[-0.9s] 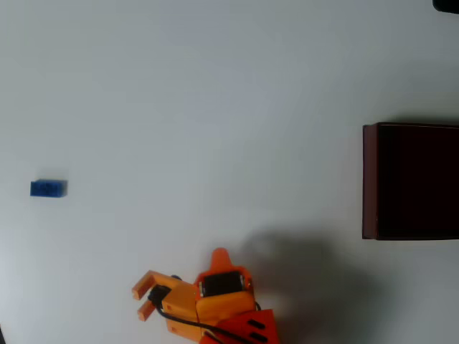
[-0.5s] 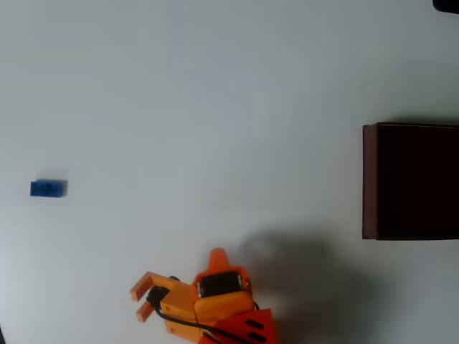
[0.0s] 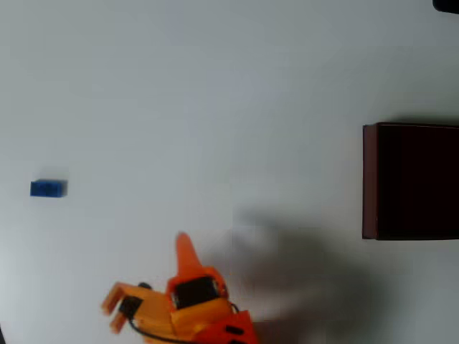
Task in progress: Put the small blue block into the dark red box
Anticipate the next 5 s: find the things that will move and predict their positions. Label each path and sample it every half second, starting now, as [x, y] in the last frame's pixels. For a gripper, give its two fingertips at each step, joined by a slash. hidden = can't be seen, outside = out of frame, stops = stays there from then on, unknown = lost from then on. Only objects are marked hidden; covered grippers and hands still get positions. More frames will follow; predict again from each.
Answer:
small blue block: [47, 188] [47, 188] [47, 188] [47, 188] [47, 188] [46, 188] [45, 187] [47, 189] hidden [404, 211] hidden
orange robot gripper: [182, 233]/[184, 239] [115, 224]/[118, 233] [51, 195]/[54, 212] [28, 178]/[31, 203] [31, 170]/[36, 202] [34, 166]/[40, 201] [42, 177]/[42, 196] [43, 179]/[44, 199] [214, 186]/[217, 205] [383, 200]/[374, 219] [423, 197]/[407, 227]

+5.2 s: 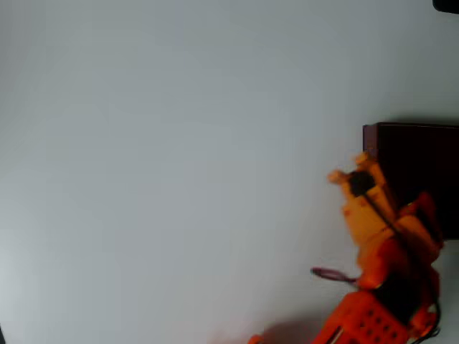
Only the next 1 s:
orange robot gripper: [425, 193]/[407, 230] [273, 224]/[272, 233] [191, 257]/[193, 263]

